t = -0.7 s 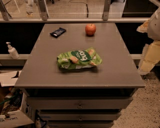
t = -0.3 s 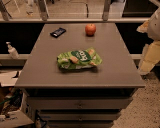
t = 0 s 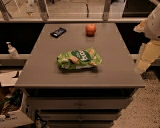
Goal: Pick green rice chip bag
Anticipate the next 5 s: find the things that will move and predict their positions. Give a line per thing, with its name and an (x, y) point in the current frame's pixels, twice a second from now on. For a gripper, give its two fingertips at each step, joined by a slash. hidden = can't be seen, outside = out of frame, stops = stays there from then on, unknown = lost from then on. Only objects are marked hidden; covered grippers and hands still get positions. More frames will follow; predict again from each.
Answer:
robot gripper: (134, 30)/(137, 72) (120, 34)/(124, 73) (110, 38)/(114, 75) (101, 40)/(105, 76) (90, 39)/(94, 73) (82, 38)/(84, 70) (76, 42)/(78, 70) (72, 47)/(73, 70) (68, 53)/(68, 71) (67, 54)/(67, 70) (67, 55)/(66, 67)

